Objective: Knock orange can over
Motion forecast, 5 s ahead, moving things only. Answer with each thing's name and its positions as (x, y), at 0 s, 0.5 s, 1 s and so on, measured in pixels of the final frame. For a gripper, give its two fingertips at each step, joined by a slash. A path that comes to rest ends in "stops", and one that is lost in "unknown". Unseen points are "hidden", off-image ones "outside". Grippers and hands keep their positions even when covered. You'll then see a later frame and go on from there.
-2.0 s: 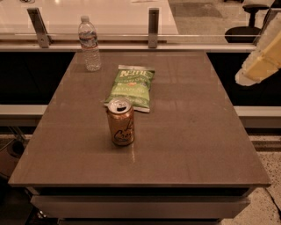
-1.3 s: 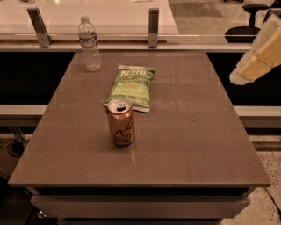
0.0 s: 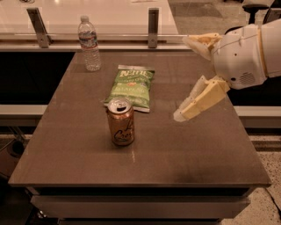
robot gripper: (176, 117)/(184, 40) (166, 120)/(173, 46) (156, 126)/(163, 55) (146, 134)/(153, 65) (137, 143)/(145, 78) (134, 145)/(140, 83) (133, 145)/(138, 87) (130, 148)/(136, 90) (127, 145)/(132, 95) (122, 138)/(128, 102) (118, 131)/(123, 109)

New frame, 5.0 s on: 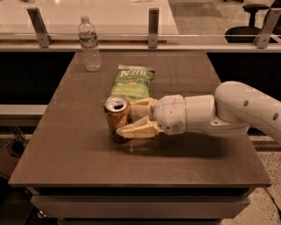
orange soda can: (119, 119) (118, 119) (121, 116) (127, 113) (132, 109) (140, 107) (148, 105) (149, 111) (149, 116) (148, 121) (143, 126)
robot gripper: (118, 131)/(123, 109) (117, 131)/(122, 109) (119, 130)/(124, 107) (124, 125)/(129, 103) (129, 120)/(134, 99) (136, 119)/(141, 98) (144, 117)/(148, 98) (144, 122)/(149, 104) (144, 127)/(150, 110) (142, 132)/(150, 115) (137, 137)/(145, 120)

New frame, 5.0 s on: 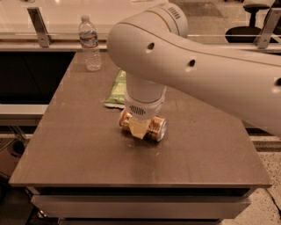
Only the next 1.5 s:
robot gripper: (137, 137)/(145, 120) (137, 137)/(146, 120) (136, 139)/(145, 121) (131, 151)/(147, 108)

